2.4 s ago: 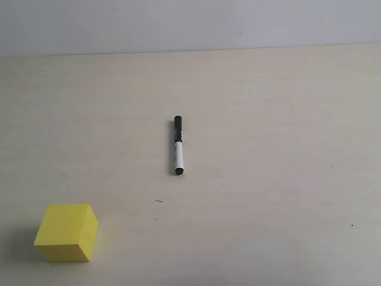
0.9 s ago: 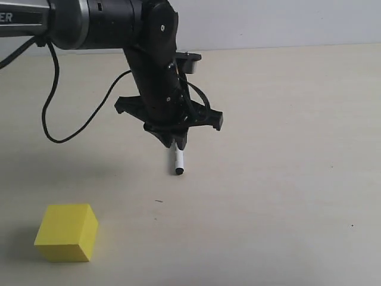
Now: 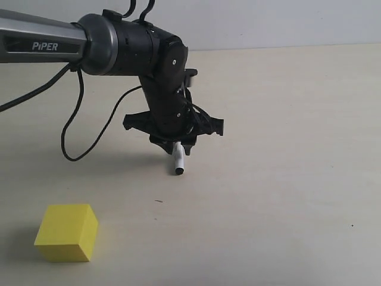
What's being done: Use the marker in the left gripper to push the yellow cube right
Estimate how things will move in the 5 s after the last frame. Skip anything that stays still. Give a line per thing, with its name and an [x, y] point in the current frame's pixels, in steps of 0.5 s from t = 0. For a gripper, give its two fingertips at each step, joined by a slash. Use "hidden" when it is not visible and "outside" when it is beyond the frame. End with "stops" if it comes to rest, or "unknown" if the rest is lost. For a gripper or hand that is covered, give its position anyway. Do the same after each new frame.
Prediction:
black and white marker: [179, 145] [179, 145] [181, 139] [135, 115] hidden hidden [2, 230] [2, 234] [2, 236] stops
robot's left gripper: [173, 152]/[192, 154] [172, 158]/[191, 159] [177, 154]/[188, 155] [121, 126]/[133, 130] outside outside outside outside outside outside outside

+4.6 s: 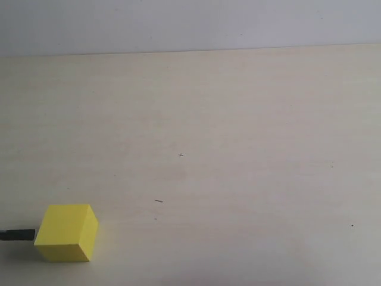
black and white marker: [2, 235] [2, 237] [3, 253] [32, 235] [55, 240] [64, 225] [65, 231] [82, 233] [95, 240] [119, 240] [143, 236]
yellow cube: [66, 233] [66, 233] [95, 233] [111, 226] [123, 227] [129, 226] [145, 225] [172, 229] [190, 228] [216, 229] [238, 229]
robot's left gripper: outside outside outside [1, 229]/outside [25, 234]/[21, 249] [34, 222]/[32, 237] [35, 228]/[33, 243] [56, 232]/[54, 247] [90, 232]/[88, 246] [132, 232]/[131, 248] [138, 233]/[137, 249]

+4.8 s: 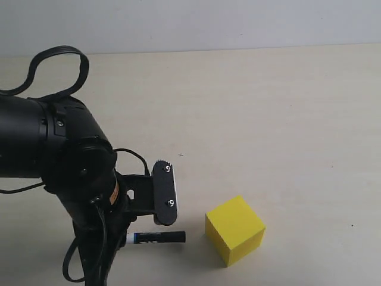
black and white marker: [137, 238] [151, 232] [166, 227] [188, 210] [197, 224] [214, 225] [234, 223] [253, 221] [239, 221] [246, 220] [246, 210]
yellow cube: [235, 230] [243, 227] [251, 223] [260, 221] [266, 222] [283, 221] [303, 221] [322, 221] [330, 222] [332, 223] [333, 222]
robot's left gripper: [115, 237]/[114, 252] [149, 225]/[148, 240] [142, 228]/[142, 243] [166, 213]/[167, 228] [159, 227]/[160, 242] [172, 229]/[173, 243] [196, 228]/[197, 243] [215, 225]/[218, 240] [240, 231]/[243, 246] [222, 221]/[225, 236] [226, 215]/[230, 229]

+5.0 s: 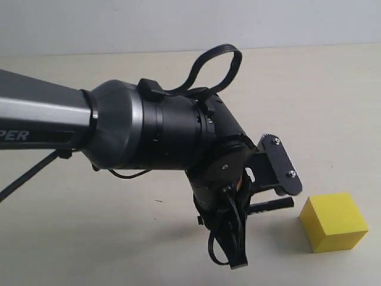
black and white marker: [246, 210] [185, 127] [181, 130] [178, 132] [177, 140] [177, 148] [177, 150] [177, 151] [177, 153] [174, 160] [174, 160]
robot's left gripper: [226, 215]/[230, 229] [180, 145]/[192, 147] [175, 155]/[188, 155] [172, 152]/[184, 151] [172, 164]/[184, 164] [175, 167]/[187, 166] [175, 167]/[187, 166] [175, 167]/[187, 166] [173, 170]/[185, 169] [171, 176]/[184, 175] [162, 169]/[196, 168]

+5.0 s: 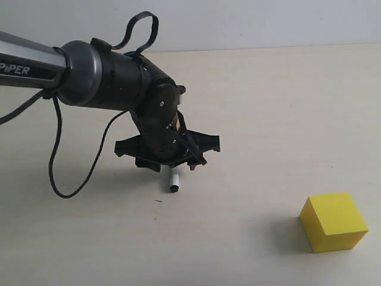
robot's left gripper: [162, 169]/[196, 168] [166, 119]/[166, 119] [116, 133]/[116, 133] [59, 123]/[59, 124] outside outside outside outside stops

